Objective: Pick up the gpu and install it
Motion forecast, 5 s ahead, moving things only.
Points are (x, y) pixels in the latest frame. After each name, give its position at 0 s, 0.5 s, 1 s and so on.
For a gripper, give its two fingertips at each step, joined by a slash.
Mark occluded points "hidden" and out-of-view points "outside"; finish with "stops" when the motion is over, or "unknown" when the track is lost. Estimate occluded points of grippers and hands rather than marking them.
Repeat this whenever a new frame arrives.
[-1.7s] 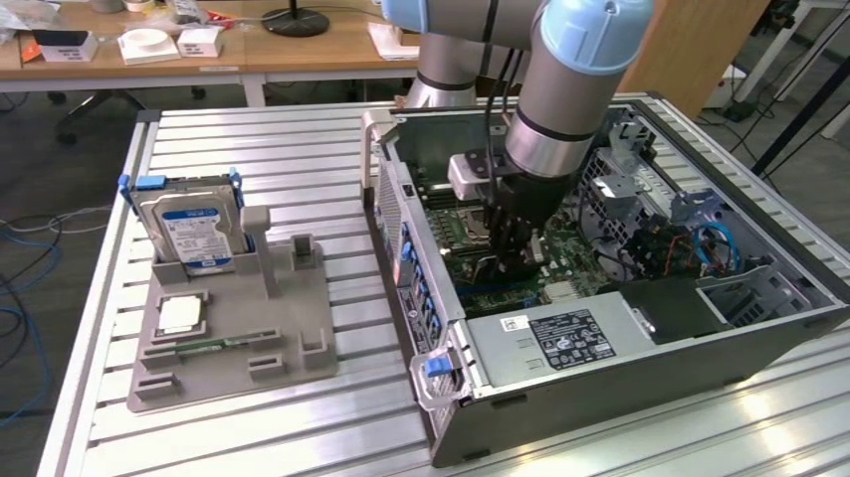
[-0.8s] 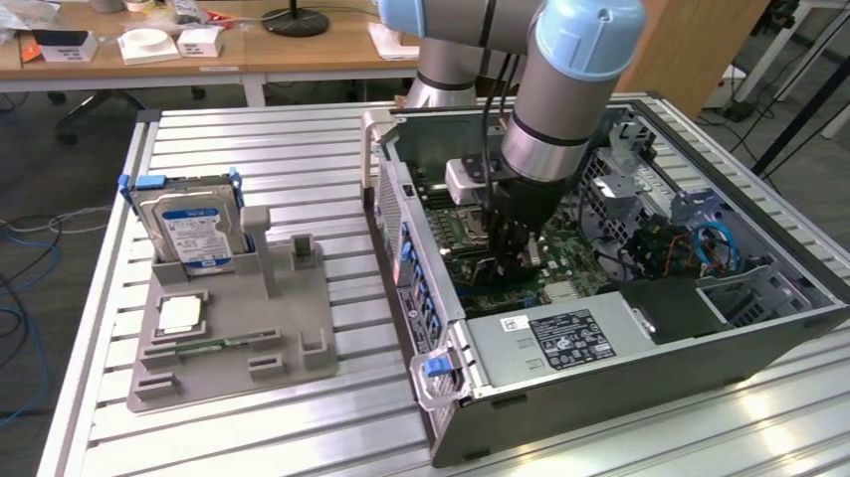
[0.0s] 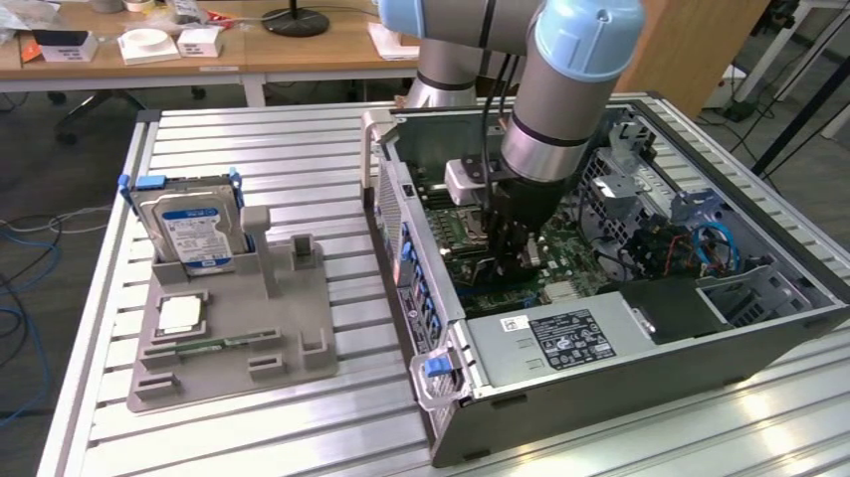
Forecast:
black robot gripper: (501, 277)/(498, 270) (501, 277)/(498, 270) (501, 277)/(498, 271) (500, 279)/(497, 271) (501, 282)/(493, 266) (504, 284)/(490, 259) (505, 282)/(490, 256) (508, 273)/(492, 247) (511, 266)/(493, 239) (512, 262)/(494, 237) (508, 259)/(496, 242)

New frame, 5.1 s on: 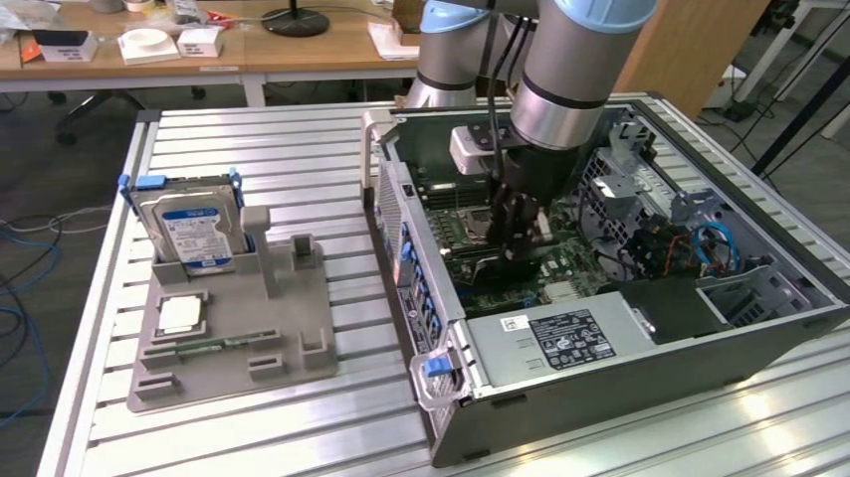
black robot gripper: (507, 258)/(497, 242) (505, 254)/(499, 246) (503, 252)/(501, 248) (503, 252)/(501, 248) (503, 252)/(501, 248) (503, 252)/(501, 248) (503, 251)/(501, 247) (502, 249)/(500, 246) (502, 245)/(499, 241) (501, 241)/(498, 238) (499, 239)/(496, 235)

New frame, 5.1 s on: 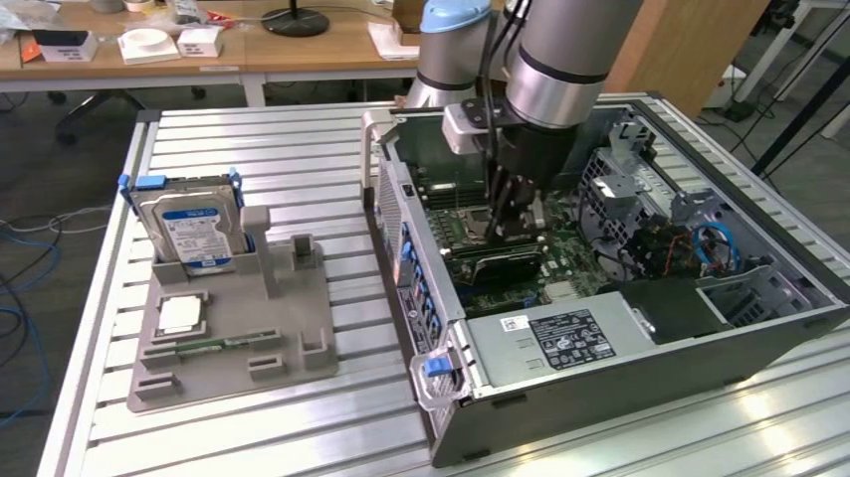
black robot gripper: (498, 238)/(495, 235) (492, 238)/(489, 235) (486, 238)/(483, 235) (479, 238)/(477, 235) (473, 238)/(470, 235) (467, 238)/(464, 235) (462, 238)/(459, 235) (457, 239)/(454, 235) (452, 239)/(450, 235) (448, 239)/(445, 235) (443, 240)/(440, 236)

